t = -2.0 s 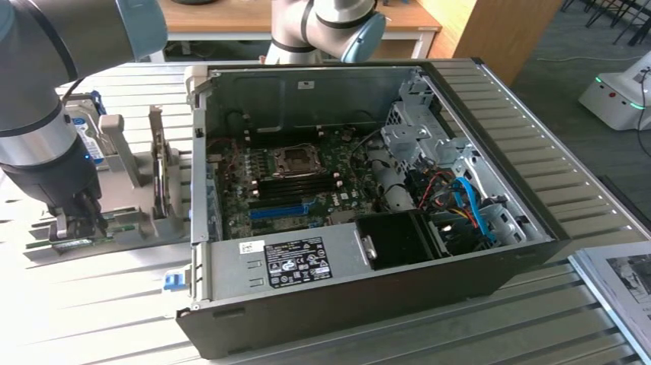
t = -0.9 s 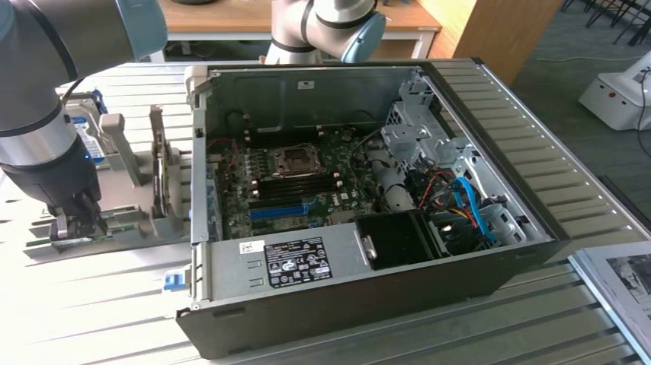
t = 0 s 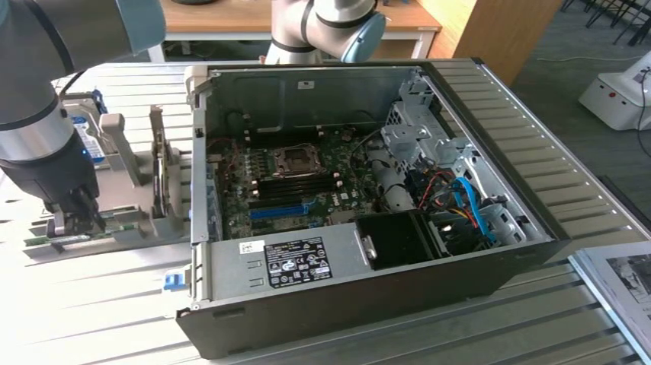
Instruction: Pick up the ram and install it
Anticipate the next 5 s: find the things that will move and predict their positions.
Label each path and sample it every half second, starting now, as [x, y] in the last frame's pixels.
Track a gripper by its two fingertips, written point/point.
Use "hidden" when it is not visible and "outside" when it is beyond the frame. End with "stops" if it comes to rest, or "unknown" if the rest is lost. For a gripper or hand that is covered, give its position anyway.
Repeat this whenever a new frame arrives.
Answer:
green RAM stick: [81, 237] [81, 236] [80, 235] [80, 235] [80, 235] [80, 235] [80, 235] [78, 234] [77, 231] [75, 228] [73, 224]
black robot gripper: [97, 232]/[96, 228] [95, 231]/[94, 227] [95, 230]/[94, 226] [95, 230]/[94, 226] [95, 230]/[94, 226] [95, 230]/[94, 226] [94, 230]/[93, 225] [93, 229]/[92, 225] [92, 226]/[91, 222] [90, 223]/[89, 219] [88, 219]/[87, 215]

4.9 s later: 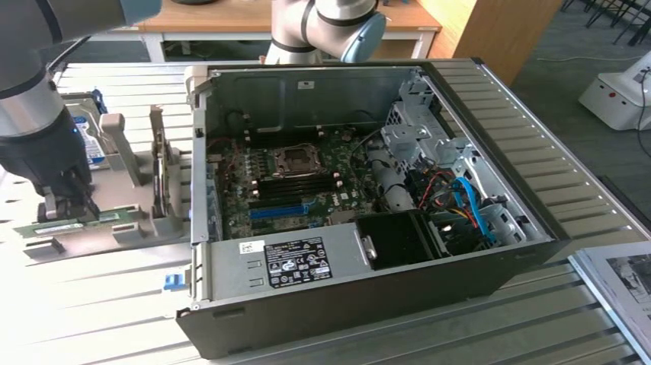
green RAM stick: [73, 225] [70, 221] [67, 216] [64, 212] [61, 208] [58, 204] [55, 199] [52, 195] [49, 191] [45, 185] [42, 179]
black robot gripper: [88, 220]/[87, 216] [86, 216]/[85, 212] [83, 211]/[82, 207] [81, 207]/[80, 203] [78, 203]/[77, 199] [74, 198]/[73, 194] [71, 193]/[70, 189] [68, 189]/[67, 185] [65, 185]/[64, 180] [61, 178]/[60, 174] [57, 173]/[56, 169]

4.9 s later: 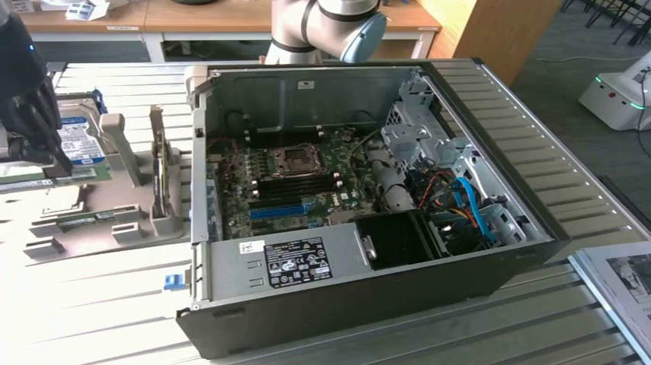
green RAM stick: [43, 180] [39, 175] [36, 170] [33, 166] [30, 162] [28, 159] [28, 159] [27, 156] [25, 153] stops
black robot gripper: [58, 174]/[57, 170] [55, 169]/[54, 165] [51, 165]/[50, 160] [48, 161]/[47, 157] [46, 157]/[45, 153] [44, 154]/[43, 150] [43, 154]/[42, 150] [41, 151]/[40, 147] [39, 148]/[38, 144] stops

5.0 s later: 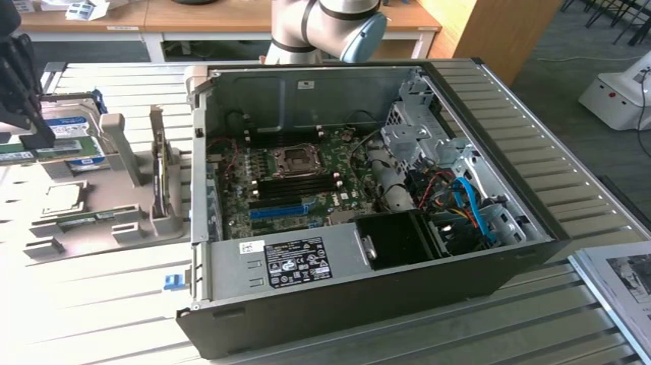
green RAM stick: [25, 151] [35, 151] [46, 151] [58, 150] [69, 149] [82, 148] [96, 147] [109, 146] [122, 145] [135, 144] [148, 143]
black robot gripper: [39, 146]/[38, 142] [49, 145]/[48, 141] [61, 144]/[60, 140] [74, 143]/[73, 139] [87, 142]/[86, 138] [102, 141]/[102, 137] [116, 140]/[116, 136] [129, 139]/[129, 135] [142, 138]/[142, 134] [154, 138]/[154, 133] [167, 137]/[167, 133]

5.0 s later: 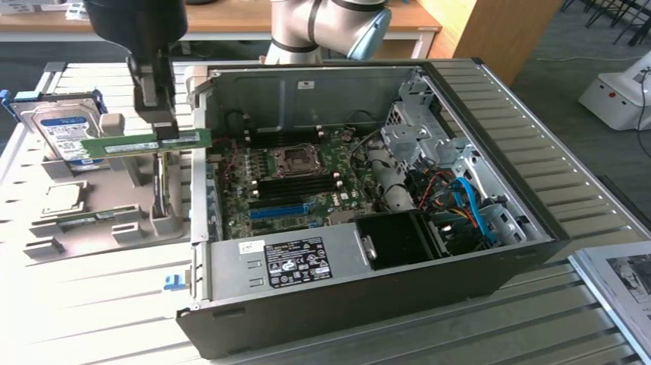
green RAM stick: [148, 143] [160, 143] [181, 141] [198, 140] [211, 139] [223, 138] [236, 137] [247, 137] [258, 136] [269, 136] [281, 135]
black robot gripper: [167, 137]/[167, 133] [180, 136]/[180, 132] [203, 134]/[203, 130] [219, 133]/[219, 129] [231, 132]/[231, 128] [243, 131]/[243, 127] [256, 130]/[256, 126] [268, 130]/[268, 125] [280, 129]/[280, 125] [292, 128]/[291, 124] [303, 128]/[302, 124]

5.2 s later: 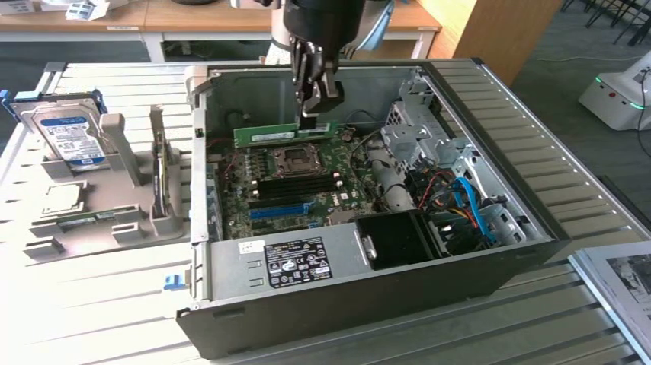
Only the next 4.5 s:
green RAM stick: [286, 135] [288, 135] [290, 134] [292, 134] [295, 134] [295, 137] [295, 140] [295, 144] stops
black robot gripper: [307, 128]/[306, 124] [309, 128]/[308, 123] [312, 127]/[311, 123] [314, 127]/[313, 123] [316, 127]/[315, 123] [316, 130]/[315, 126] [315, 134]/[314, 130] [315, 139]/[314, 135] stops

